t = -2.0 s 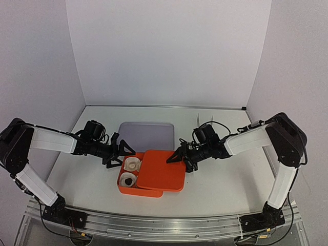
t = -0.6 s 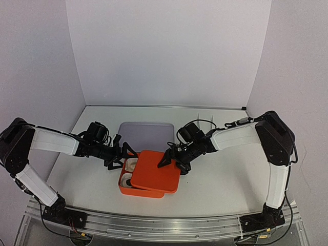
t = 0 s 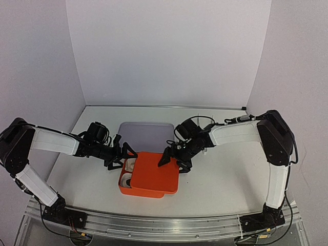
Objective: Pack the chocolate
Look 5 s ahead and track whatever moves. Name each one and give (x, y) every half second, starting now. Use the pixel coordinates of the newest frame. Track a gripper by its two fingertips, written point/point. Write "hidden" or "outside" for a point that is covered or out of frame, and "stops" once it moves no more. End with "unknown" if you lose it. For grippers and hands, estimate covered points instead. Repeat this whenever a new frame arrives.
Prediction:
orange box lid: (155, 172) (151, 172) (149, 171) (146, 171) (146, 171) (145, 171) stops
robot's left gripper: (124, 165)/(137, 156) (125, 166)/(137, 157) (126, 166)/(138, 157) (124, 167)/(137, 158) (123, 167)/(137, 158) (124, 166)/(137, 157) (125, 167)/(137, 158) (125, 168)/(137, 159) (117, 158)/(133, 149) (118, 165)/(133, 157) (122, 169)/(135, 161)
robot's right gripper: (159, 165)/(172, 173) (157, 168)/(171, 174) (153, 166)/(168, 172) (155, 166)/(171, 171) (155, 166)/(170, 171) (152, 161)/(168, 164) (153, 162)/(167, 165) (149, 165)/(163, 167) (151, 159)/(167, 161) (161, 161)/(176, 163) (155, 163)/(168, 165)

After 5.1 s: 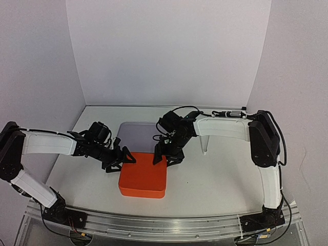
robot's left gripper: (123, 169)/(135, 161) (124, 171)/(133, 166) (125, 172)/(133, 167) (125, 171)/(134, 165) (122, 160)/(138, 152) (121, 159)/(133, 151) (123, 163)/(132, 156) (126, 161)/(131, 157) (128, 162)/(132, 158) (126, 161)/(132, 155) (121, 160)/(131, 152)
robot's right gripper: (154, 163)/(167, 165) (156, 166)/(166, 167) (157, 167)/(166, 168) (157, 167)/(167, 169) (154, 166)/(168, 168) (154, 162)/(169, 165) (153, 159)/(167, 162) (157, 159)/(167, 163) (161, 159)/(169, 164) (161, 158)/(169, 163) (158, 156)/(170, 162)

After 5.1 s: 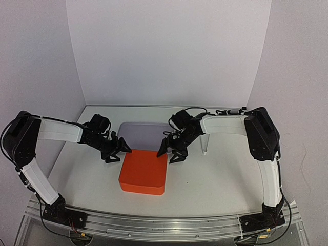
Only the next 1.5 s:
robot's left gripper: (120, 160)/(131, 151) (122, 166)/(136, 155) (123, 168)/(137, 158) (101, 134)/(118, 123)
robot's right gripper: (158, 156)/(170, 162) (155, 153)/(168, 160) (152, 149)/(165, 157) (170, 140)/(187, 148)

